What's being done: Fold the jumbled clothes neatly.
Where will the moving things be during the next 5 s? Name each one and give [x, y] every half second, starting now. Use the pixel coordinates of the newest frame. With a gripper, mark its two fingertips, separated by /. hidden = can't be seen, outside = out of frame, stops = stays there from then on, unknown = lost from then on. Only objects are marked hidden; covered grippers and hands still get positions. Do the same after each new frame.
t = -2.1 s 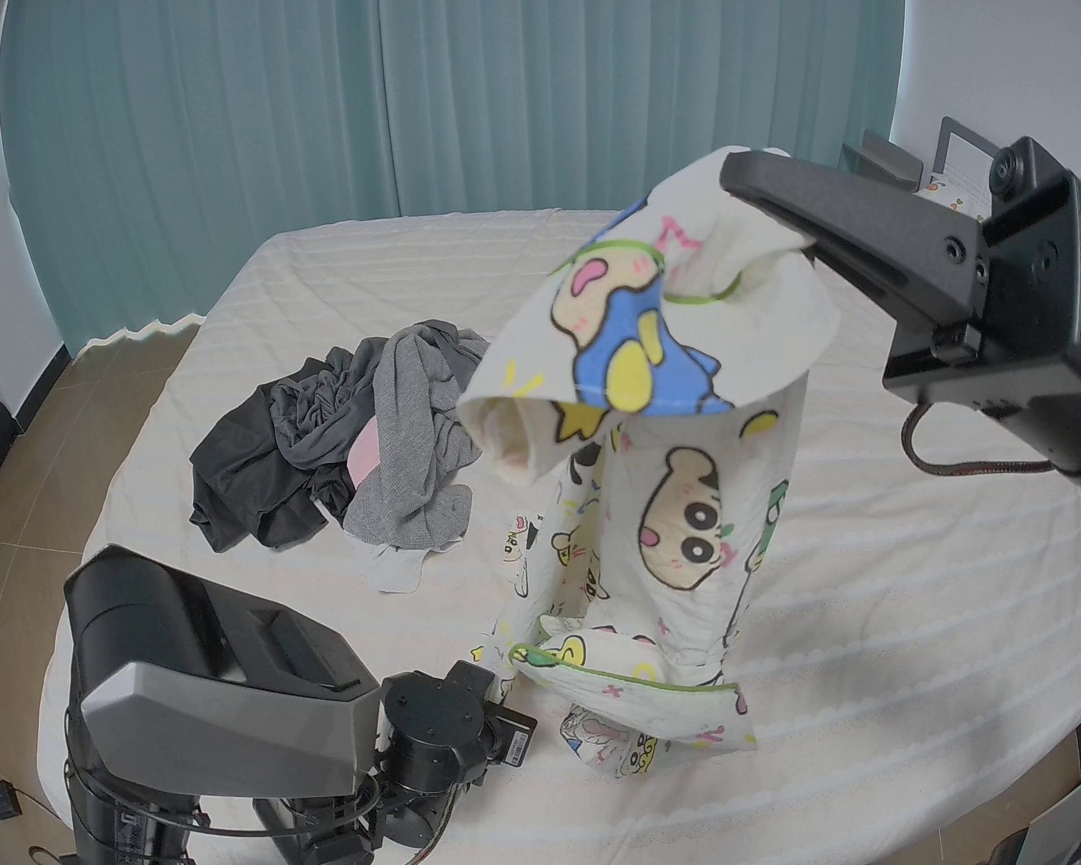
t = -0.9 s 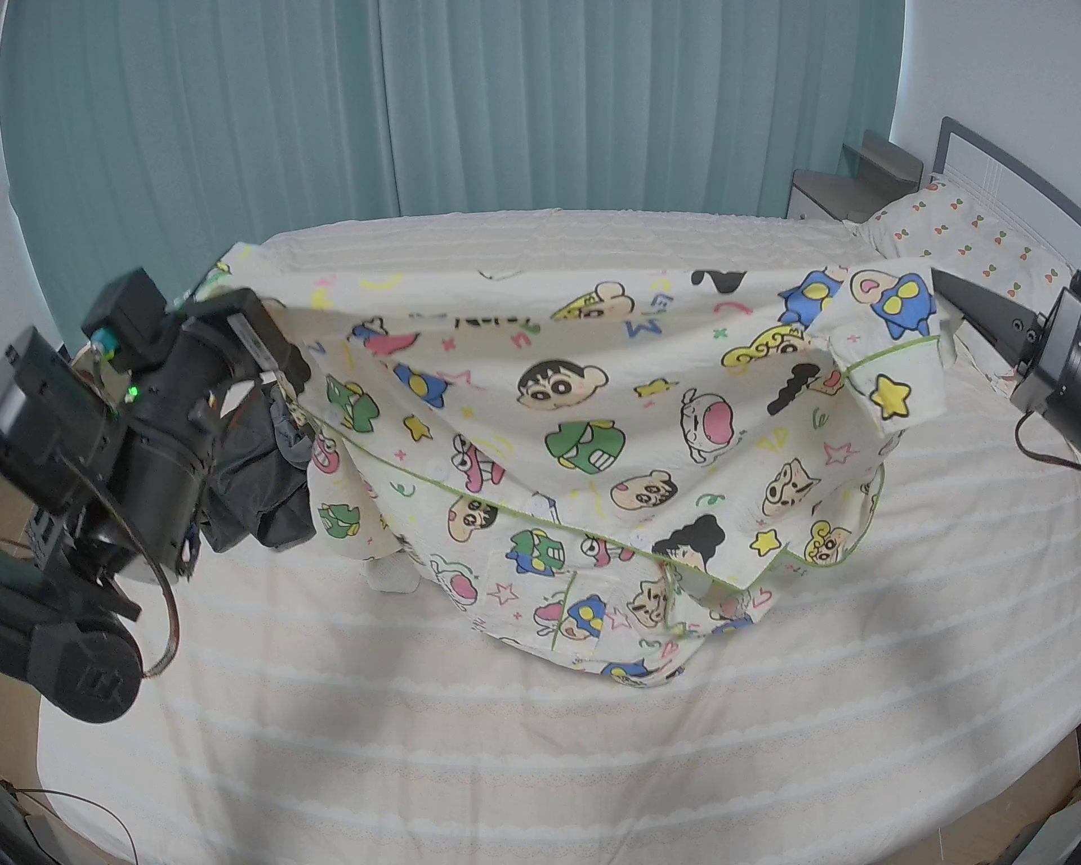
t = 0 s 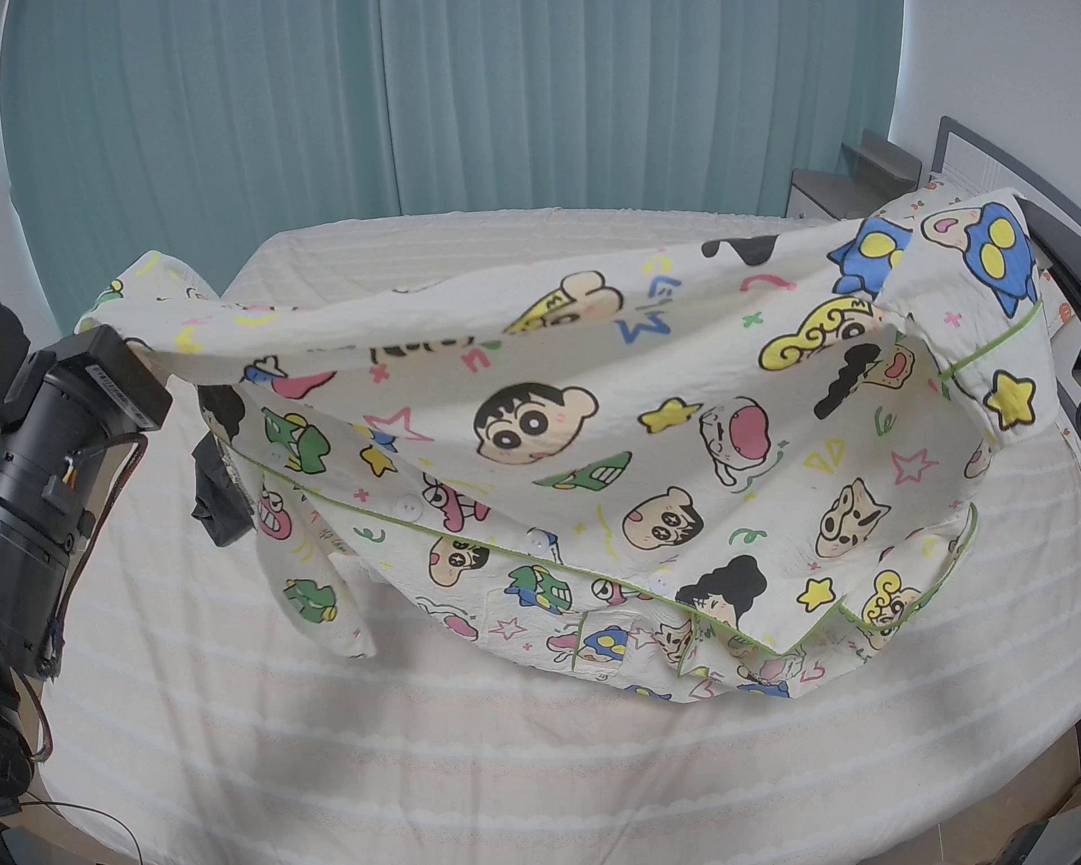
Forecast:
white cartoon-print pajama shirt: [616, 444] [619, 448] [621, 451] [623, 454] [624, 455] [630, 443] [627, 438] [630, 465] [635, 456] [650, 547] [645, 590]
robot's left gripper: [146, 271]/[151, 269] [144, 302]/[148, 300] [152, 310]/[157, 309] [153, 311]/[157, 310] [152, 310]/[157, 308] [151, 308]/[155, 307] [150, 308]/[155, 307] [155, 332]/[160, 331] [147, 341]/[152, 340] [123, 437]/[127, 437] [200, 489]/[205, 490]
robot's right gripper: [1017, 199]/[1015, 202] [1020, 209]/[1017, 212] [1023, 220]/[1021, 222] [1031, 218]/[1029, 221] [1029, 215]/[1027, 217] [1032, 183]/[1030, 186] [1023, 166]/[1021, 169] [1023, 193]/[1022, 196] [1066, 212]/[1064, 214] outside [1007, 303]/[1005, 305]

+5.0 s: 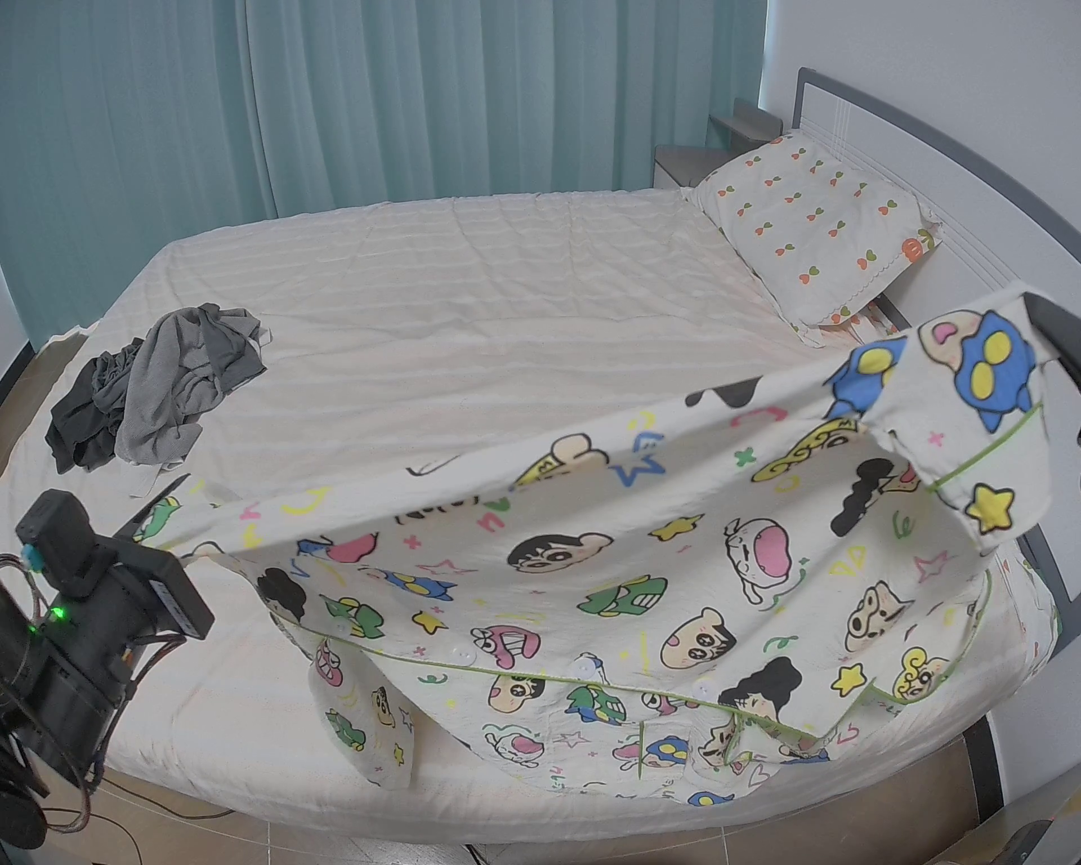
white cartoon-print pajama shirt: [645, 590] [624, 635] [606, 658] [598, 651] [591, 647] [584, 643] [578, 640] [578, 640] [578, 640] [580, 639] [590, 633]
robot's left gripper: [200, 489]/[205, 490] [310, 528]/[315, 528] [368, 530]/[372, 530] [366, 516]/[375, 512] [287, 504]/[346, 467] [235, 481]/[289, 439] [223, 527]/[276, 479] [218, 574]/[254, 514] [228, 597]/[264, 538] [230, 603]/[267, 543] [232, 606]/[269, 548]
robot's right gripper: [1007, 303]/[1005, 305] [853, 382]/[854, 383] [769, 443]/[770, 444] [719, 432]/[725, 435] [728, 399]/[768, 439] [767, 402]/[794, 452] [825, 471]/[851, 515] [846, 576]/[866, 602] [801, 604]/[825, 622] [814, 618]/[815, 618] [870, 578]/[871, 579]

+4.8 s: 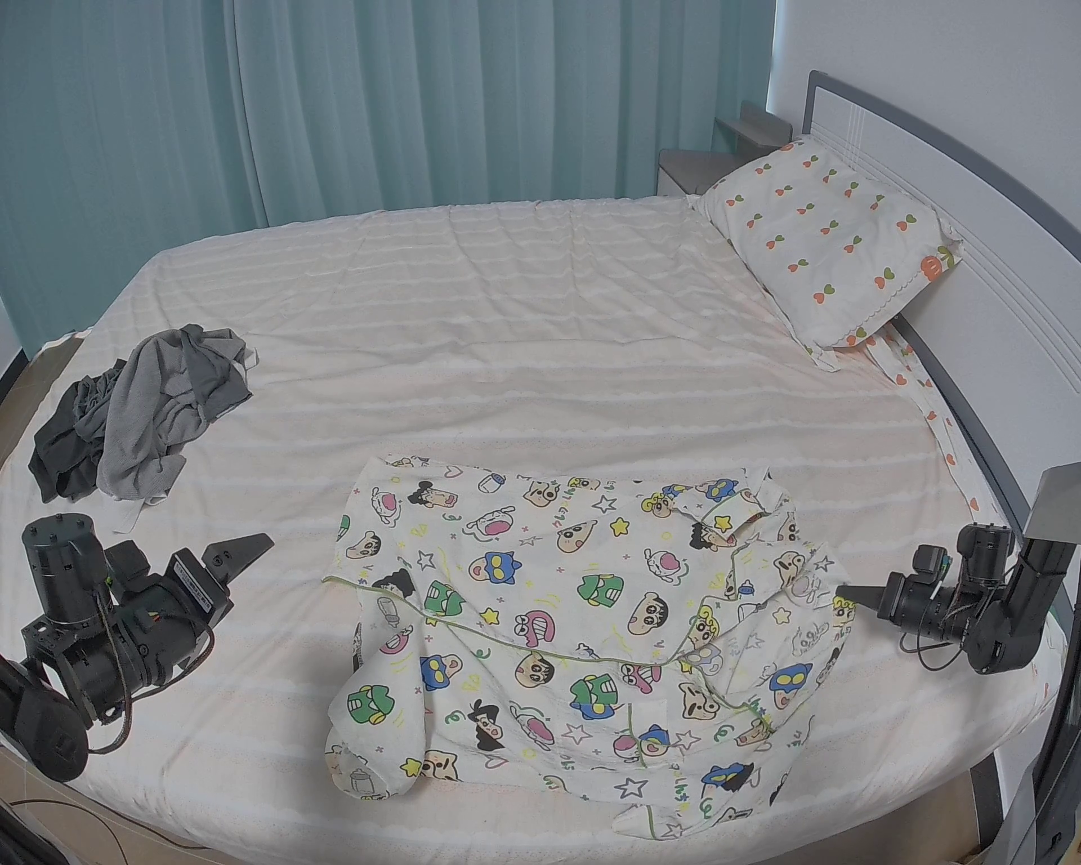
white cartoon-print pajama shirt: [583, 637] [600, 627] stops
robot's left gripper: [230, 603]/[267, 543] [247, 622]/[288, 567] [307, 702]/[359, 656] [338, 729]/[391, 678] [352, 706]/[403, 655] [366, 704]/[399, 673] [367, 654]/[369, 651] [352, 607]/[355, 605] [344, 587]/[346, 585] [322, 580]/[376, 541] [312, 654]/[381, 643]
robot's right gripper: [845, 587]/[846, 588] [886, 569]/[887, 570] [893, 551]/[908, 562] stops

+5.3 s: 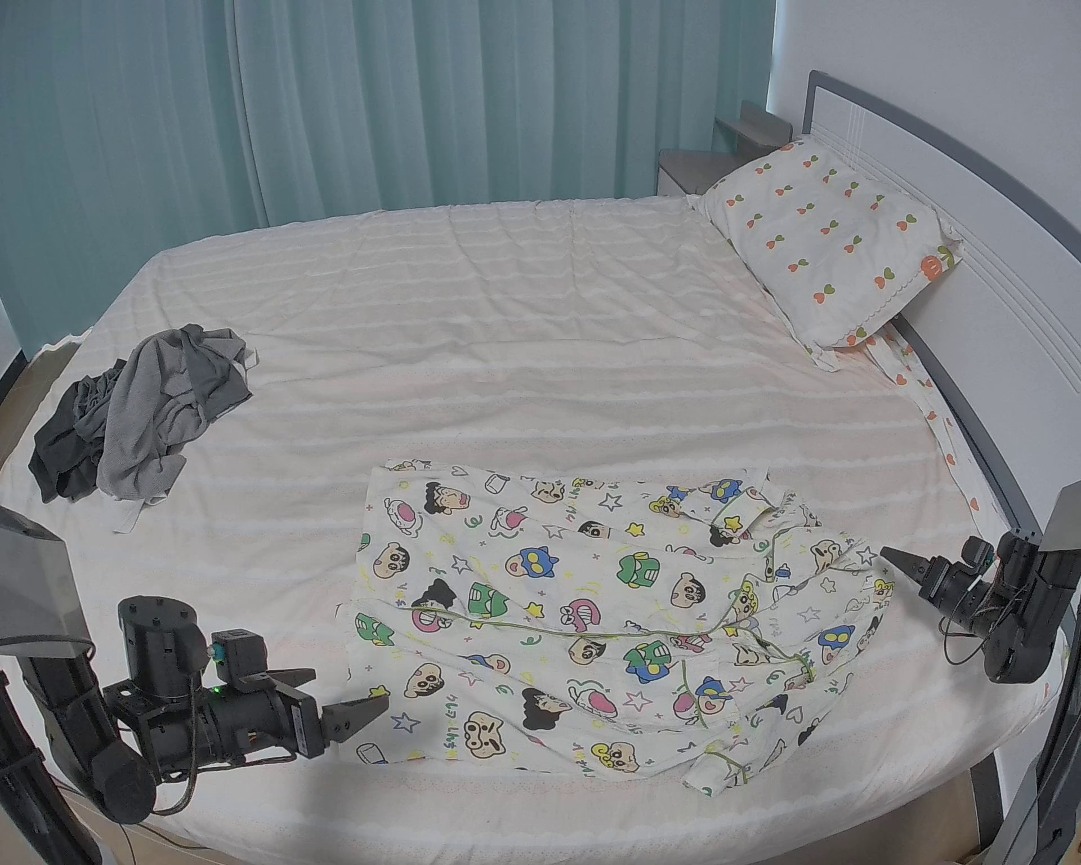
white cartoon-print pajama shirt: [603, 622] [603, 622] [603, 622] [603, 622] [602, 624] [601, 625] [601, 625] [601, 625] [602, 633] [603, 648] [603, 652]
robot's left gripper: [311, 677]/[381, 708] [310, 733]/[373, 785] [334, 749]/[396, 801] [353, 749]/[418, 794] [367, 776]/[371, 779] [352, 804]/[354, 806] [316, 785]/[319, 787] [322, 737]/[324, 737] [321, 706]/[324, 706] stops
robot's right gripper: [885, 551]/[908, 571] [883, 551]/[906, 571] [882, 551]/[906, 570] [882, 551]/[906, 570] [882, 552]/[906, 571] [882, 551]/[906, 571] [882, 551]/[906, 571] [898, 524]/[917, 550] [898, 512]/[916, 540] [848, 493]/[862, 527] [765, 508]/[786, 547]

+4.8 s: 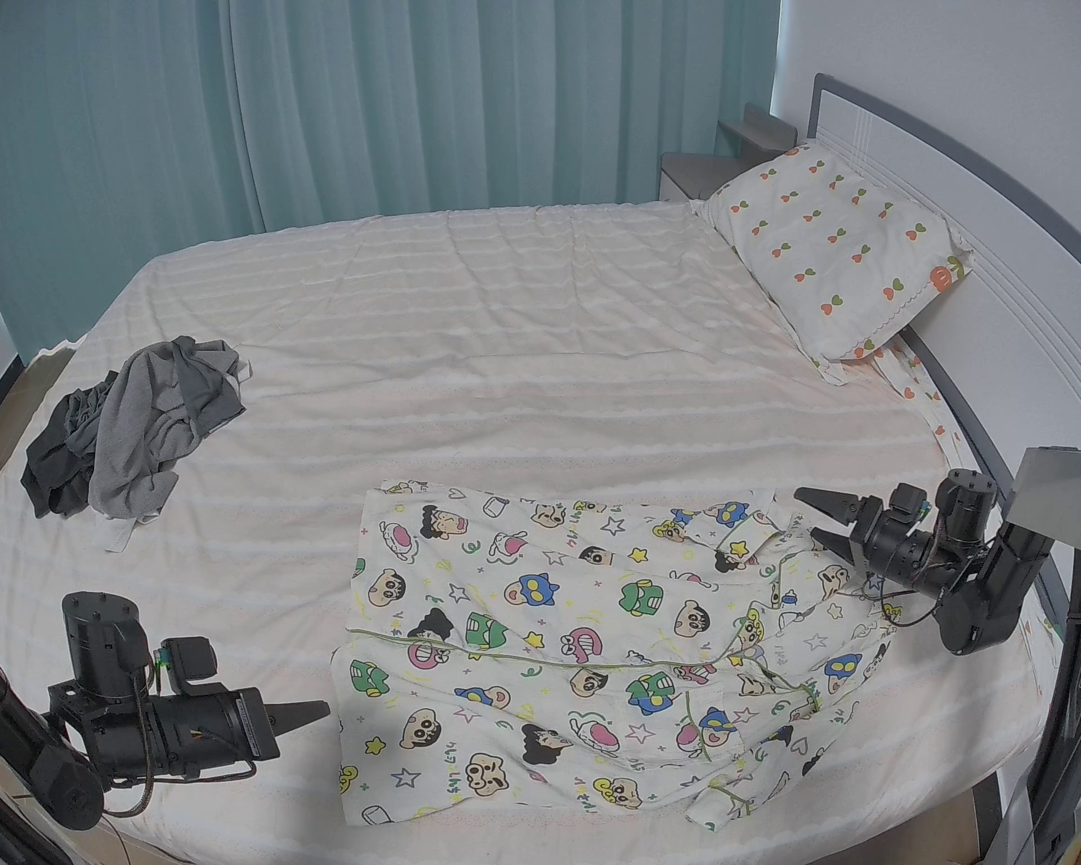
robot's right gripper: [793, 495]/[809, 533] [739, 500]/[766, 541] [742, 511]/[747, 519] [742, 465]/[744, 467] [725, 442]/[730, 447] [717, 388]/[751, 422] [707, 439]/[742, 474] [655, 449]/[692, 481] [647, 424]/[681, 460] [766, 434]/[797, 468] [734, 459]/[768, 481]

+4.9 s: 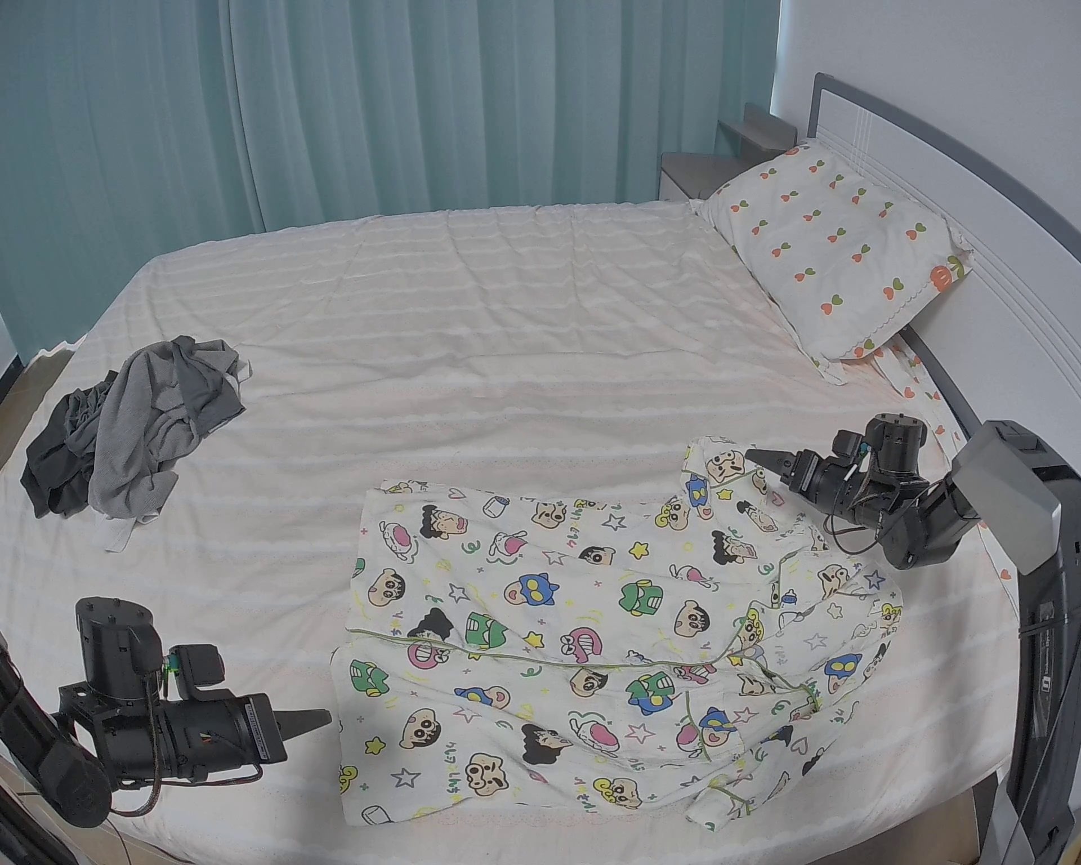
robot's left gripper: [325, 717]/[327, 717] [325, 717]/[328, 717] [325, 717]/[328, 717] [325, 718]/[328, 718] [325, 718]/[328, 718] [325, 718]/[328, 718] [325, 718]/[328, 718] [325, 718]/[328, 718] [325, 718]/[328, 718] [311, 614]/[313, 613] [343, 482]/[367, 465]
robot's right gripper: [742, 456]/[777, 479] [731, 455]/[766, 475] [735, 456]/[771, 474] [745, 476]/[752, 480] [760, 464]/[762, 465] [785, 446]/[787, 447] [790, 434]/[791, 435] [794, 424]/[796, 425] [778, 419]/[812, 438] [829, 429]/[863, 459] [897, 451]/[918, 489]

